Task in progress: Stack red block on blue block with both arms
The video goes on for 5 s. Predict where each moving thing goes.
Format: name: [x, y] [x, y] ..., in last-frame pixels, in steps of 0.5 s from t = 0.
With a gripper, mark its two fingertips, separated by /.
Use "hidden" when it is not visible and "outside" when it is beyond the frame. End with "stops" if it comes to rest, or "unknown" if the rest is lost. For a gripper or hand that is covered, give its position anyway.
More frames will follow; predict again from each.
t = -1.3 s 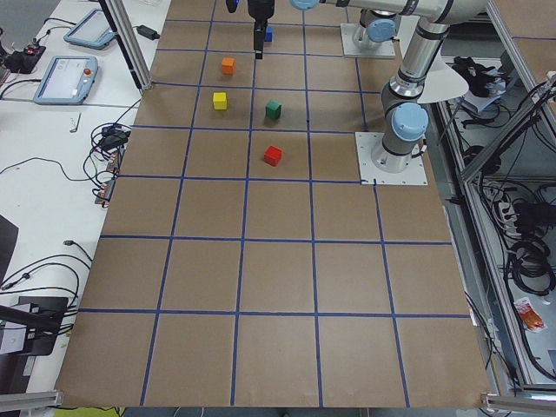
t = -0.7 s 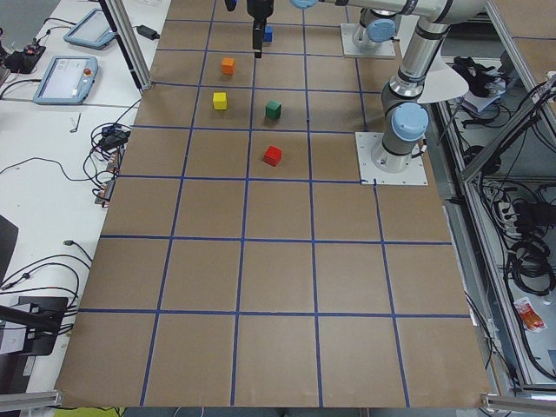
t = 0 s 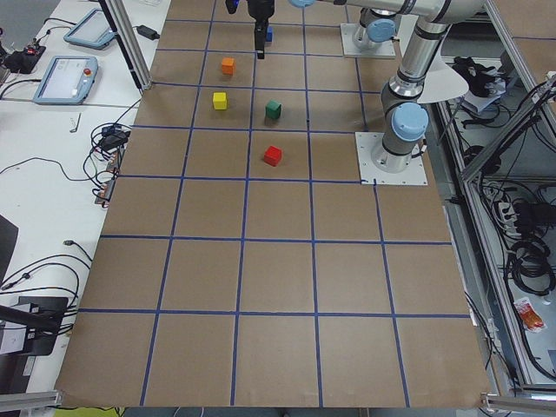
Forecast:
red block: [273, 155] [273, 155] [273, 155] [273, 155] [273, 155] [273, 155] [273, 155] [273, 155] [267, 146] [258, 132] [248, 92]
robot's left gripper: [261, 59]/[264, 43] [262, 61]/[265, 44] [269, 66]/[272, 49] [266, 91]/[271, 73] [272, 128]/[279, 109] [277, 155]/[285, 138] [273, 162]/[281, 145] [270, 163]/[278, 148] [269, 161]/[274, 151] [256, 134]/[259, 125] [248, 97]/[250, 88]

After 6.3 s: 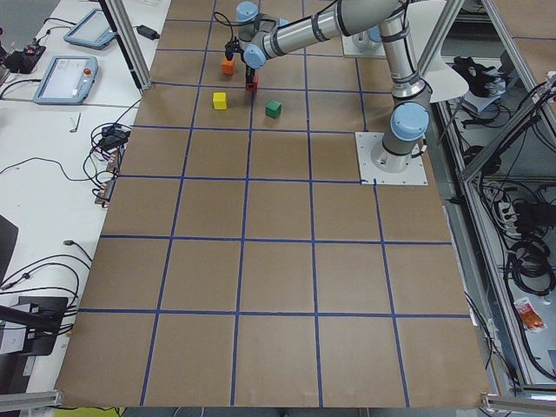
robot's left gripper: [253, 88]/[254, 80] [249, 88]/[251, 75] [241, 87]/[244, 71] [245, 82]/[250, 65] [263, 67]/[268, 50] stops
robot's right gripper: outside outside outside outside [254, 12]/[255, 1] [251, 39]/[252, 27] [250, 66]/[251, 54] [253, 82]/[255, 70] [254, 87]/[255, 76] [253, 89]/[254, 79] [251, 86]/[252, 79]

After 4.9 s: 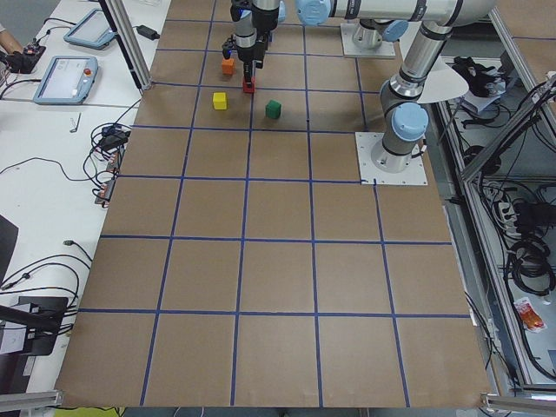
robot's right gripper: [252, 88]/[253, 81] [247, 66]/[249, 59] [250, 26]/[253, 20] [258, 12]/[260, 6] [264, 14]/[265, 8] [268, 22]/[268, 16] [271, 25]/[270, 19] stops

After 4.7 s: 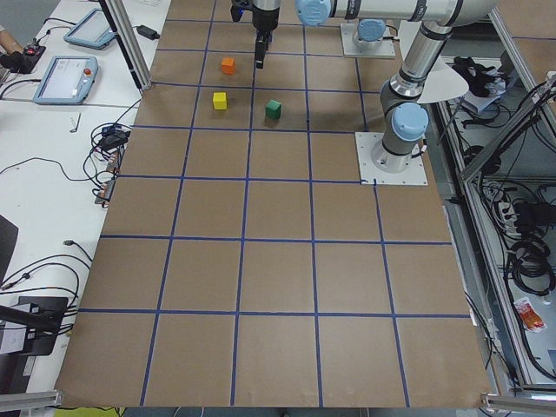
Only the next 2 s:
robot's right gripper: [272, 27]/[271, 19] [270, 22]/[269, 12] outside outside outside

